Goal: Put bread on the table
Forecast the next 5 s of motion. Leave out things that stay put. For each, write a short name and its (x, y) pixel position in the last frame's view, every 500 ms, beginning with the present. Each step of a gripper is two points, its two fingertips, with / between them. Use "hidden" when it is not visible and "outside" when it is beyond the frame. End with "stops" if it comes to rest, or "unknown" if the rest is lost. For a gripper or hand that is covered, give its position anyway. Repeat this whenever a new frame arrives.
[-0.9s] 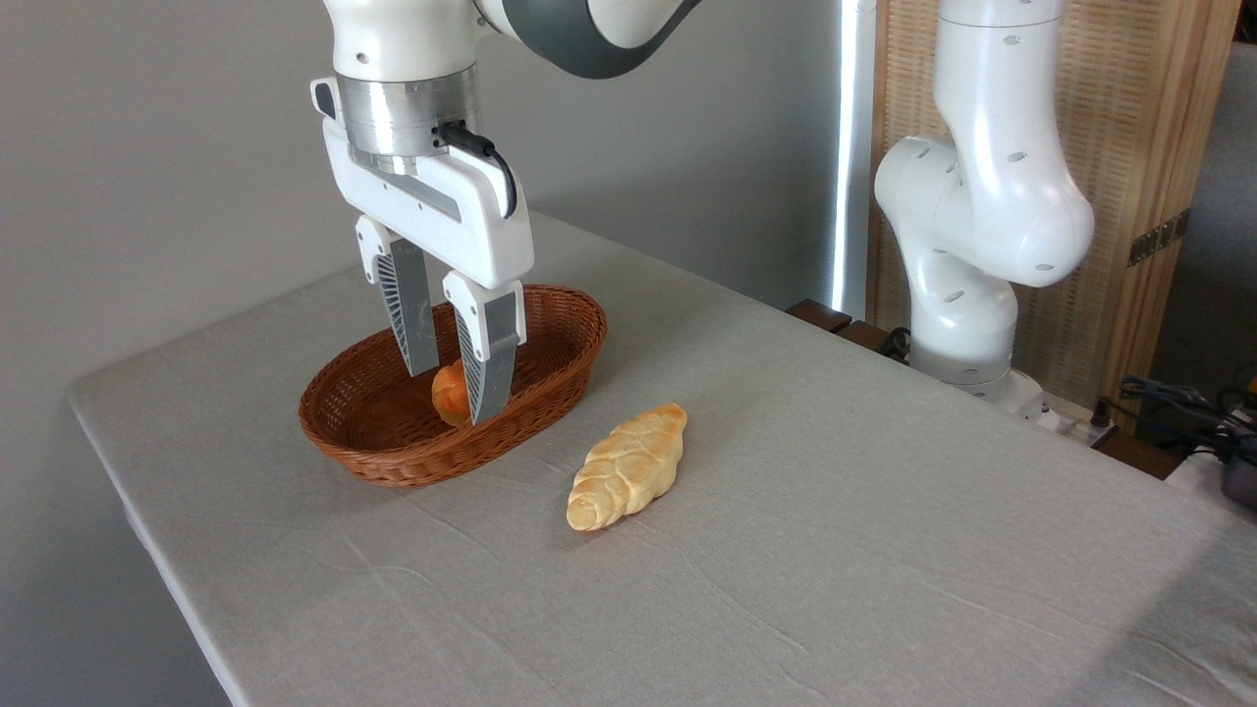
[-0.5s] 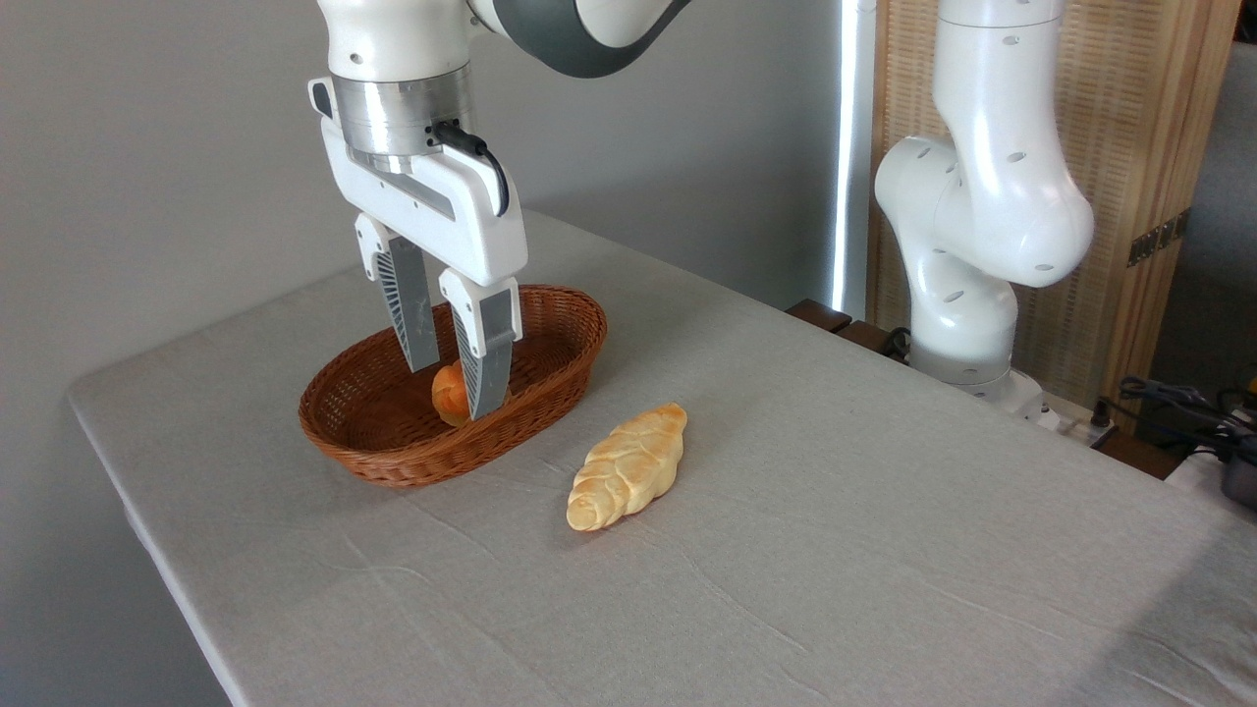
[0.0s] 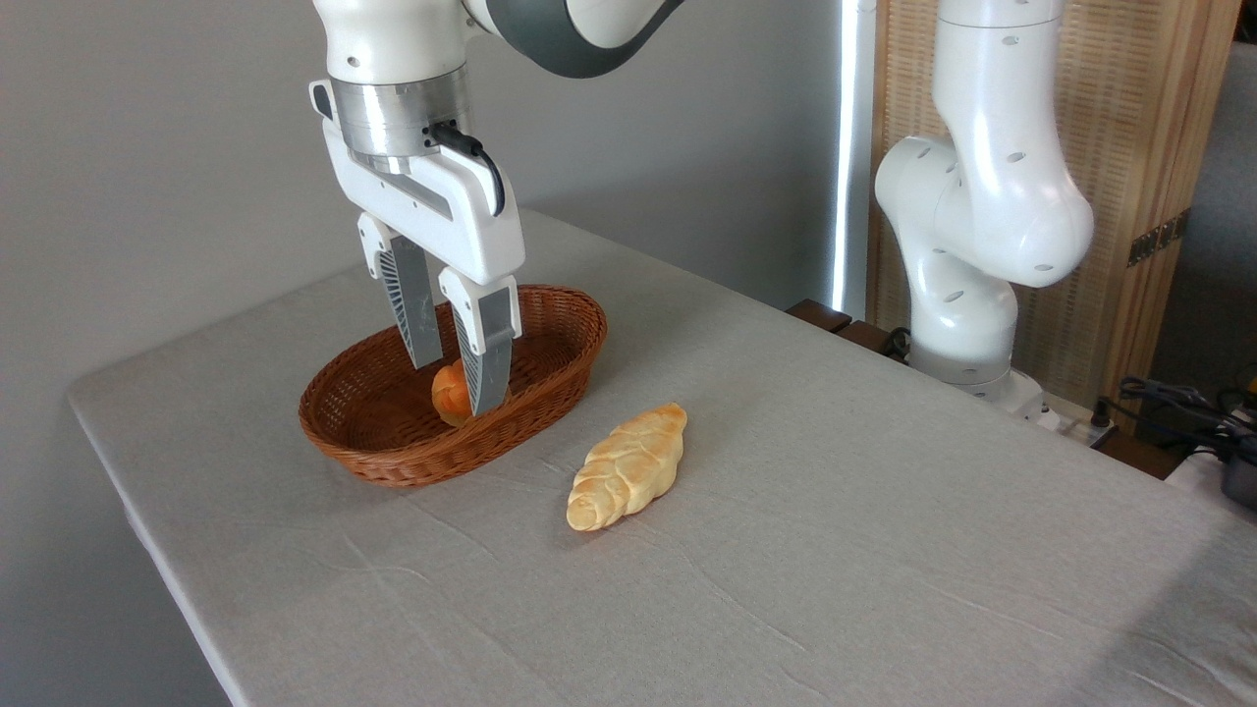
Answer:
robot gripper: (426, 363)/(487, 410) (428, 367)/(489, 414) (431, 361)/(485, 408) (436, 359)/(484, 405) (446, 364)/(485, 405) (456, 369)/(487, 405) (458, 372)/(488, 405) (458, 374)/(482, 397) (445, 363)/(468, 383) (441, 361)/(473, 385) (437, 363)/(478, 392)

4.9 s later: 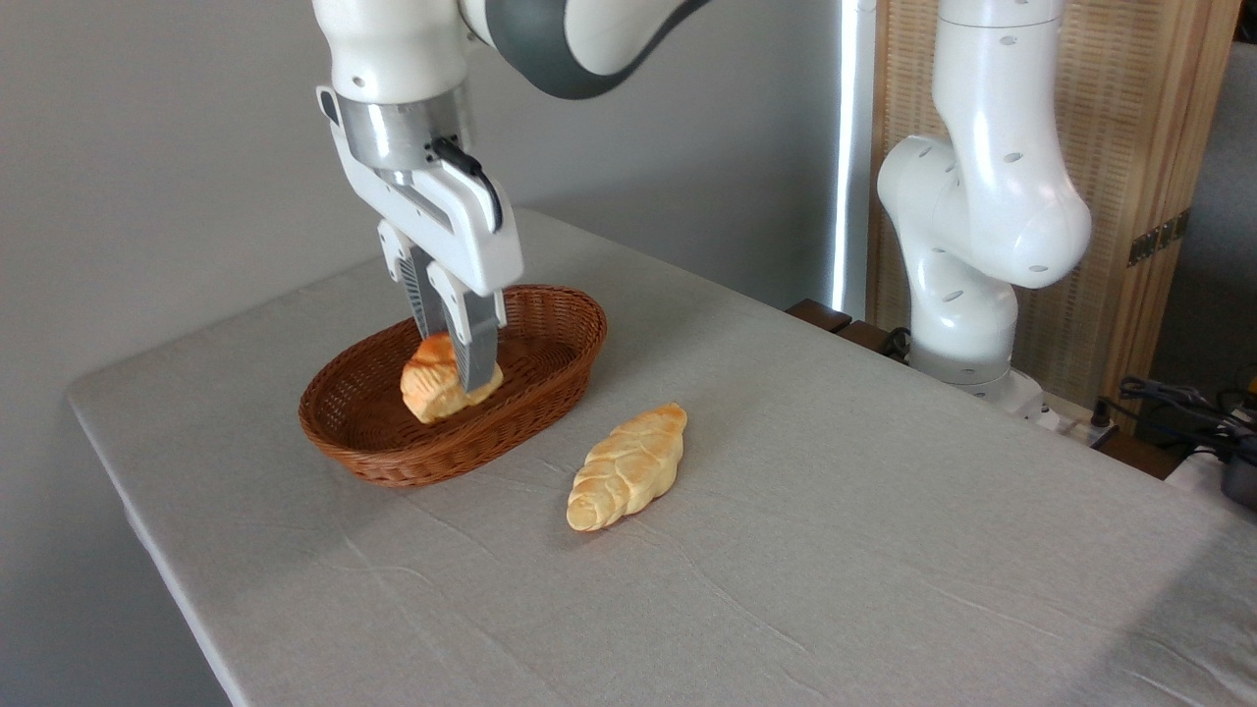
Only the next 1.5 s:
round orange bread bun: (450, 377) (474, 438) (498, 499) (522, 560)
robot gripper: (438, 359)/(477, 387) (435, 376)/(479, 412) (433, 393)/(480, 438) (430, 410)/(481, 464)

